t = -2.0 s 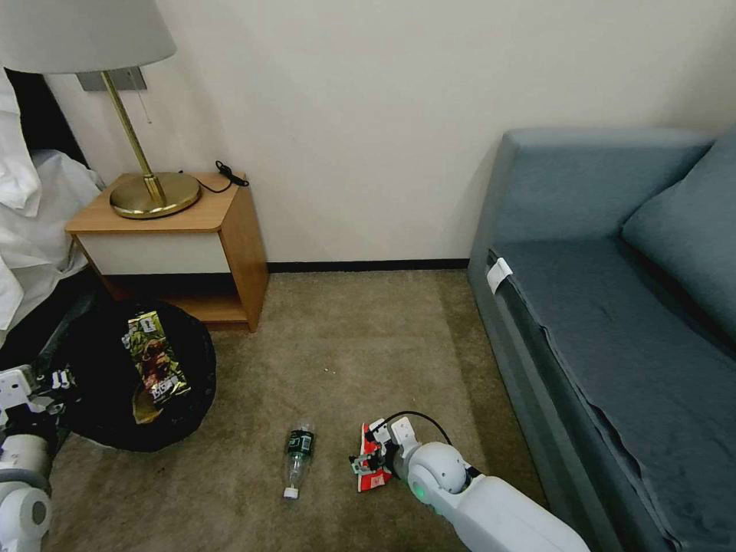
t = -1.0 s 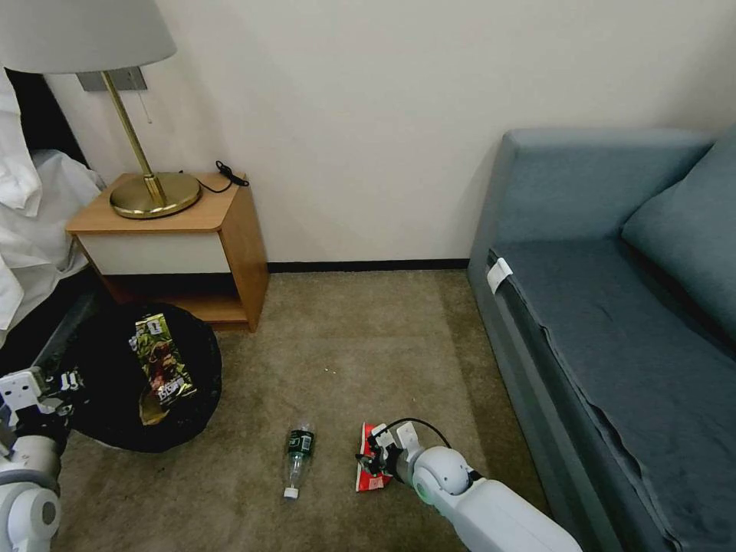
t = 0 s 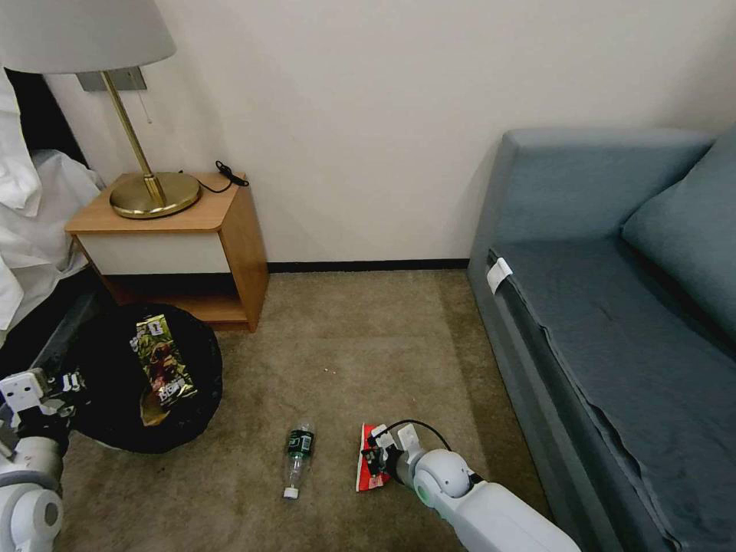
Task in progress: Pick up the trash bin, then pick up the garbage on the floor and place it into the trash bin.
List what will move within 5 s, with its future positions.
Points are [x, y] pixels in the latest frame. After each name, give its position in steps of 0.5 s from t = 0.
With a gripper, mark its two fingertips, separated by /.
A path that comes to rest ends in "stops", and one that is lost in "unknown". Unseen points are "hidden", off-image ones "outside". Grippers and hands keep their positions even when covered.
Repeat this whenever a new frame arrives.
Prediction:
trash bin with black liner: [144, 378] [148, 378] [145, 377] [145, 376] [146, 377] [147, 377] [150, 378] [152, 380] [152, 381] [149, 381] [164, 383]
red snack bag: [375, 457] [375, 457] [375, 457] [376, 454] [375, 450] [374, 447] [375, 446] [374, 445] [374, 445] [367, 401] [332, 330]
green and black snack wrapper: [163, 361] [169, 361] [164, 360] [164, 359] [165, 360] [167, 360] [169, 361] [171, 362] [171, 363] [169, 363] [182, 367]
robot's left gripper: [72, 362]/[76, 361] [76, 361]/[79, 360] [71, 360]/[75, 359] [72, 359]/[76, 358] [74, 361]/[78, 360] [74, 360]/[77, 359] [79, 363]/[82, 361] [81, 364]/[85, 363] [80, 364]/[84, 363] [77, 364]/[81, 363] [94, 368]/[97, 367]
robot's right gripper: [365, 453]/[364, 453] [367, 444]/[367, 444] [373, 440]/[363, 447] [384, 436]/[357, 454] [394, 430]/[364, 450] [398, 433]/[368, 453] [391, 444]/[373, 458] [382, 452]/[380, 453] [382, 451]/[381, 451] [376, 398]/[375, 399] [344, 331]/[344, 331]

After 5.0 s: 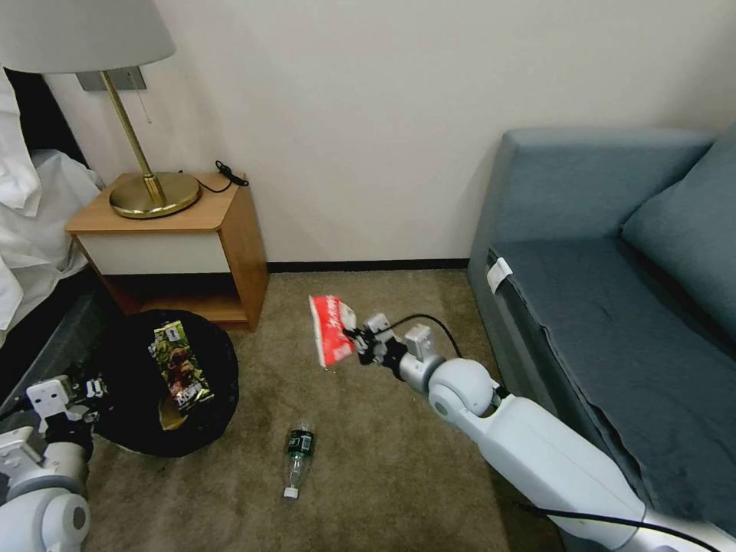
trash bin with black liner: [164, 383] [176, 387] [179, 390] [180, 390] [175, 388] [160, 385] [149, 381] [154, 379] [158, 377] stops
red snack bag: [332, 330] [234, 344] [184, 375] [184, 388] [196, 393] [188, 391] [178, 387] [181, 385] [185, 384] stops
green and black snack wrapper: [182, 367] [193, 371] [197, 374] [193, 378] [176, 385] [154, 385] [140, 382] [143, 380] stops
robot's left gripper: [94, 368]/[97, 367] [112, 371]/[116, 370] [111, 376]/[114, 375] [126, 377]/[129, 376] [118, 374]/[121, 373] [93, 372]/[96, 371] [71, 371]/[75, 369] [83, 368]/[86, 366] stops
robot's right gripper: [344, 331]/[344, 331] [243, 343]/[243, 343] [207, 384]/[207, 384] [222, 377]/[222, 377] [239, 363]/[218, 384] [269, 352]/[232, 382] [314, 375]/[276, 396] [315, 407]/[277, 426] [315, 416]/[278, 435] [312, 435]/[275, 455] [314, 452]/[278, 474]

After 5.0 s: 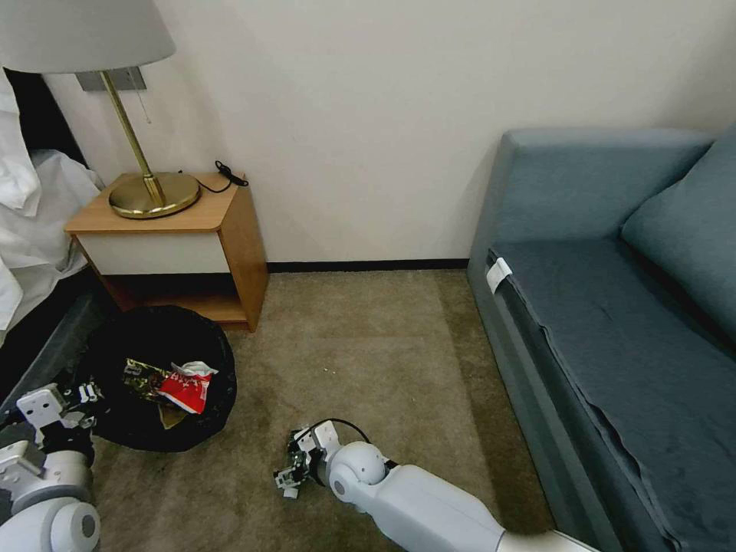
clear plastic bottle with green label: [298, 457] [298, 457] [297, 458] [297, 458] [289, 455] [284, 458] [286, 453] [289, 392] [292, 331] [247, 301] [175, 335]
green and black snack wrapper: [148, 379] [147, 378] [150, 380] [149, 379] [149, 381] [147, 382] [148, 382] [147, 380] [146, 379] [151, 376] [164, 373]
robot's left gripper: [85, 371]/[89, 370] [83, 371]/[86, 370] [86, 372]/[90, 371] [86, 372]/[89, 370] [85, 373]/[88, 372] [83, 374]/[87, 373] [85, 374]/[88, 373] [79, 376]/[82, 375] [85, 371]/[88, 370] [87, 368]/[90, 367] [105, 363]/[108, 361]
robot's right gripper: [314, 452]/[278, 474] [313, 455]/[278, 479] [318, 459]/[283, 482] [314, 460]/[282, 482] [305, 474]/[291, 484] [302, 478]/[293, 484] [304, 473]/[295, 480] [323, 433]/[314, 438] [334, 364]/[325, 369] [245, 329]/[233, 334] [193, 381]/[181, 388]

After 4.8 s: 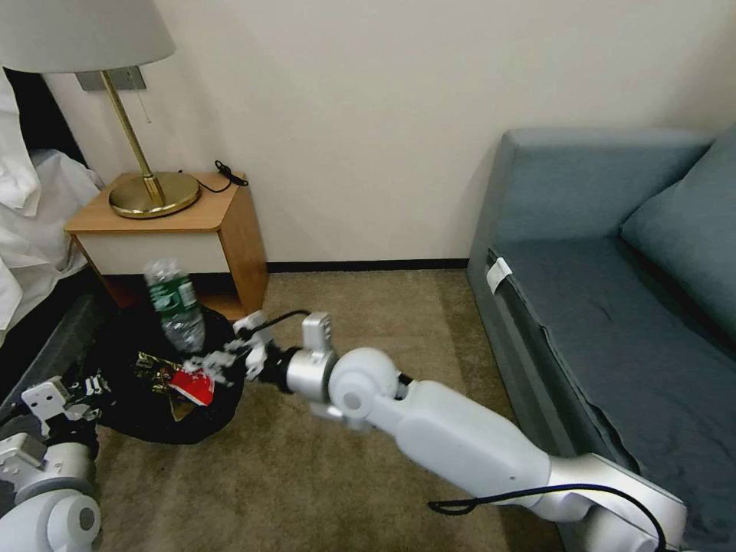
trash bin with black liner: [168, 374] [176, 376] [179, 375] [179, 370] [176, 365] [179, 398] [179, 419] [170, 423] stops
red snack bag: [194, 381] [198, 386] [202, 386] [205, 381] [209, 370] [208, 399] [206, 418] [201, 424] stops
clear plastic bottle with green label: [177, 310] [171, 373] [169, 396] [171, 393] [175, 385] [180, 415] [179, 435] [172, 435] [169, 437] [169, 437] hidden
green and black snack wrapper: [160, 373] [170, 374] [176, 373] [180, 370] [184, 366] [189, 402] [188, 423] [186, 425] [180, 424] [178, 424] hidden
robot's left gripper: [94, 364]/[98, 363] [104, 365]/[107, 364] [112, 363]/[115, 362] [106, 362]/[109, 361] [107, 363]/[109, 362] [108, 403]/[110, 401] [117, 428]/[119, 425] [47, 436]/[85, 414] [21, 411]/[92, 387] [84, 381]/[149, 370] [143, 368]/[199, 363]
robot's right gripper: [194, 355]/[182, 362] [224, 378]/[201, 390] [249, 350]/[208, 368] [295, 294]/[257, 301] [363, 297]/[329, 297] [384, 323]/[351, 324] [391, 335]/[357, 336] [396, 333]/[363, 333] [399, 332]/[366, 331] [407, 332]/[375, 328] [405, 335]/[373, 328]

